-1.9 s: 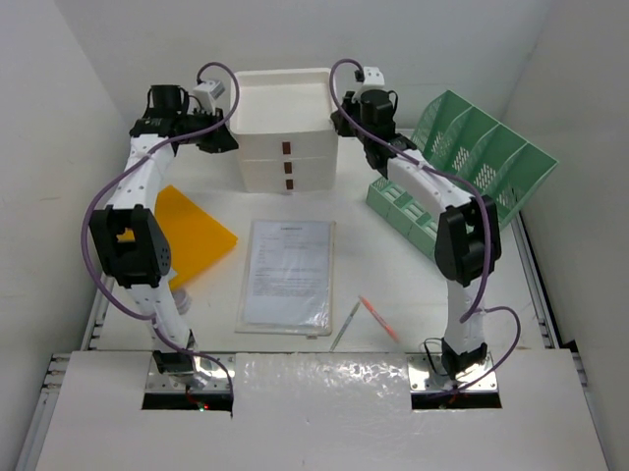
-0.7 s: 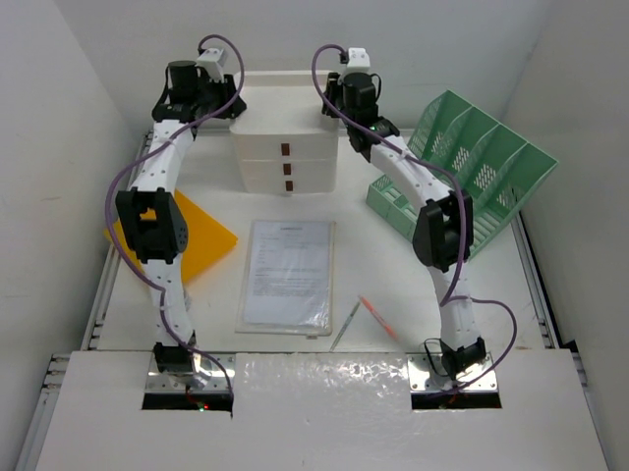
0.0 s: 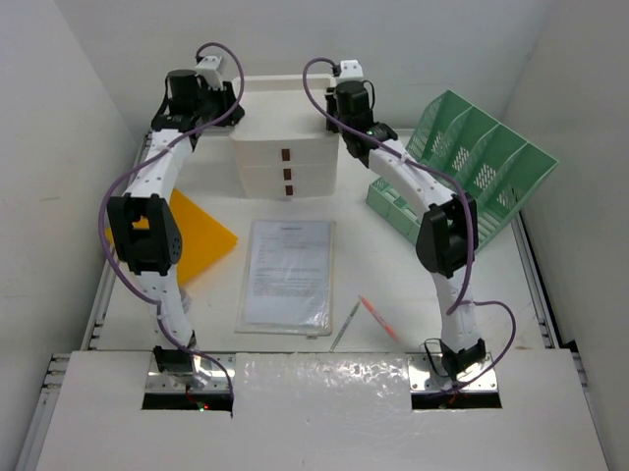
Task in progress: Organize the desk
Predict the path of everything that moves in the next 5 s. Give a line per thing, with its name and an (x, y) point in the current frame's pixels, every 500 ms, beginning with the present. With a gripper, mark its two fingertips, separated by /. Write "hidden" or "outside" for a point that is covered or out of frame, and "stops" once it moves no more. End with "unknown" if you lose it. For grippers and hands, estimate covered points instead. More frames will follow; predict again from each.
white three-drawer cabinet: (285, 136) (284, 143) (286, 149) stops
white middle drawer: (287, 158) (288, 164) (289, 171) (289, 174) (289, 174) (289, 173) (288, 173) (291, 203) stops
white bottom drawer: (288, 175) (290, 181) (291, 188) (291, 190) (291, 190) (291, 190) (290, 189) hidden hidden hidden hidden
robot's left gripper: (235, 111)/(244, 113) (229, 127)/(240, 127) (231, 134)/(241, 134) (231, 134)/(240, 133) (231, 134)/(240, 133) (231, 132)/(239, 130) (230, 130)/(238, 129) (227, 129)/(235, 127) (224, 132)/(241, 128) (208, 96)/(231, 97) (247, 161)/(264, 176)
robot's right gripper: (333, 115)/(341, 114) (325, 113)/(328, 112) (326, 135)/(348, 127) (298, 197)/(317, 186) (291, 200)/(307, 195) (284, 190)/(297, 186) (291, 186)/(292, 186) (295, 231)/(296, 230) (319, 234)/(354, 216) (376, 308)/(398, 297) (373, 305)/(387, 300)

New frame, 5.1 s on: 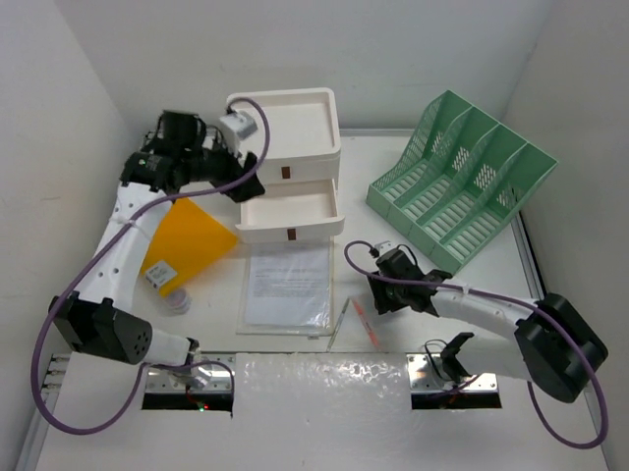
orange pen: (366, 324) (366, 324) (393, 310) hidden hidden hidden hidden hidden hidden hidden hidden
robot's left gripper: (250, 176)/(266, 191) (274, 232)/(284, 254) (276, 235)/(286, 257) (296, 257)/(303, 280) (223, 241)/(238, 260) (234, 234)/(247, 255) (336, 301)/(339, 327) (341, 306)/(348, 328) (351, 317)/(351, 319) (383, 313)/(384, 316) (325, 180)/(326, 183)
robot's right gripper: (376, 306)/(390, 300) (353, 314)/(372, 302) (382, 314)/(383, 314) (395, 205)/(396, 204) (286, 176)/(288, 169) (312, 173)/(335, 139) (427, 196)/(470, 189) (438, 224)/(480, 221) (440, 225)/(483, 224) (445, 223)/(489, 223) (448, 218)/(491, 222)

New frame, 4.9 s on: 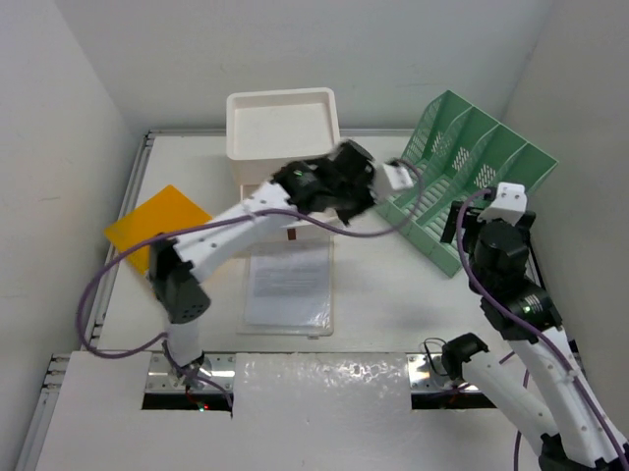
white three-drawer cabinet: (285, 154) (285, 154) (285, 154) (285, 154) (284, 151) (281, 145) (280, 142) (278, 139) (280, 141) (282, 143) (284, 145)
white middle drawer: (289, 208) (289, 208) (289, 208) (289, 208) (290, 203) (291, 195) (290, 190) (287, 186) (287, 188) stops
grey-green pen: hidden hidden (288, 205) (296, 206) (300, 203) (299, 195) (297, 190) (294, 186) hidden hidden hidden
robot's left gripper: (364, 212)/(365, 215) (306, 179)/(309, 191) (265, 114)/(293, 141) (207, 109)/(237, 116) (218, 129)/(238, 133) (226, 126)/(238, 128) (228, 122)/(240, 124) (227, 119)/(238, 121) (228, 119)/(238, 121) (231, 121)/(240, 121) (234, 122)/(242, 123)
robot's right gripper: (455, 214)/(500, 220) (439, 218)/(481, 220) (406, 217)/(432, 216) (314, 240)/(332, 234) (285, 235)/(303, 229) (291, 216)/(305, 213) (298, 212)/(299, 212) (293, 210)/(294, 210) (263, 208)/(264, 208) (257, 214)/(270, 200) (278, 213)/(285, 192)

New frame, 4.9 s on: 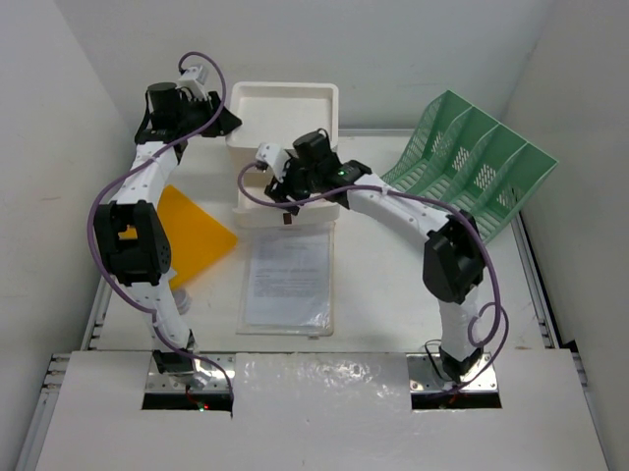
white three-drawer cabinet: (284, 144) (285, 147) (287, 151) (289, 154) (290, 156) (290, 156) (297, 158) stops
white middle drawer: (286, 192) (284, 196) (280, 202) (283, 206) (285, 209) (284, 209) (306, 210) (313, 213) stops
clear document sleeve with papers: (287, 278) (287, 278) (286, 278) (286, 279) (286, 279) (285, 280) (288, 283) (292, 289) stops
robot's right gripper: (278, 205)/(287, 183) (288, 215)/(289, 210) (274, 222)/(275, 219) (284, 221)/(285, 217) (305, 181)/(325, 156) (342, 130)/(369, 126) (338, 119)/(343, 117) (334, 119)/(338, 117) (345, 140)/(374, 128) (333, 251)/(353, 239) (313, 240)/(331, 231)

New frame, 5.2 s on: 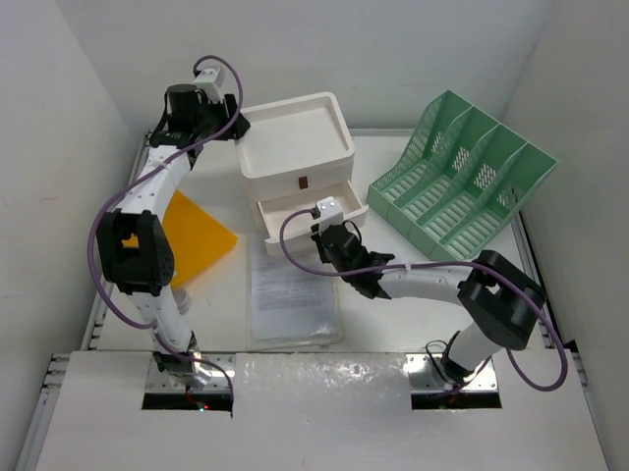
white middle drawer: (313, 213) (300, 215) (292, 212) (292, 196) (294, 184) (298, 174) stops
white bottom drawer: hidden hidden hidden (293, 205) (295, 200) (299, 192) stops
robot's left gripper: (235, 124)/(249, 125) (235, 123)/(248, 123) (237, 123)/(248, 123) (237, 123)/(248, 123) (238, 122)/(249, 122) (239, 124)/(259, 126) (237, 124)/(261, 127) (229, 115)/(255, 122) (209, 133)/(235, 144) (190, 232)/(213, 261) (190, 253)/(210, 283)
robot's right gripper: (319, 237)/(324, 234) (300, 239)/(301, 239) (295, 235)/(296, 234) (296, 216)/(297, 215) (295, 205)/(298, 204) (298, 193)/(315, 185) (303, 208)/(328, 194) (312, 235)/(337, 224) (317, 243)/(342, 232) (332, 258)/(356, 248) (333, 258)/(357, 249)

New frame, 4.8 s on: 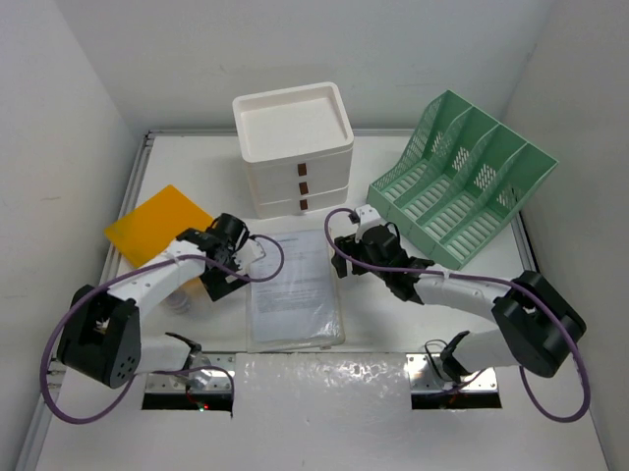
white bottom drawer: (300, 189) (300, 189) (300, 189) (300, 189) (300, 189) (300, 189) (300, 189) (300, 189) (300, 188) (303, 205) (306, 218)
clear document sleeve with papers: (293, 289) (293, 289) (293, 289) (293, 289) (293, 289) (293, 289) (293, 289) (293, 289) (293, 289) (295, 297) (297, 309)
orange folder: (170, 239) (170, 239) (173, 233) (177, 224) (182, 215) stops
robot's left gripper: (195, 260)/(212, 292) (186, 258)/(205, 286) (196, 252)/(202, 260) (207, 227)/(208, 228) (206, 235)/(218, 258) (195, 129)/(228, 161) (219, 124)/(249, 130) (228, 132)/(255, 135) stops
robot's right gripper: (333, 260)/(357, 251) (336, 258)/(361, 250) (339, 255)/(365, 247) (340, 252)/(366, 245) (330, 242)/(356, 235) (302, 227)/(324, 217) (297, 209)/(316, 204) (300, 204)/(313, 202) (304, 203)/(306, 203) (307, 218)/(308, 217) (306, 244)/(312, 243)

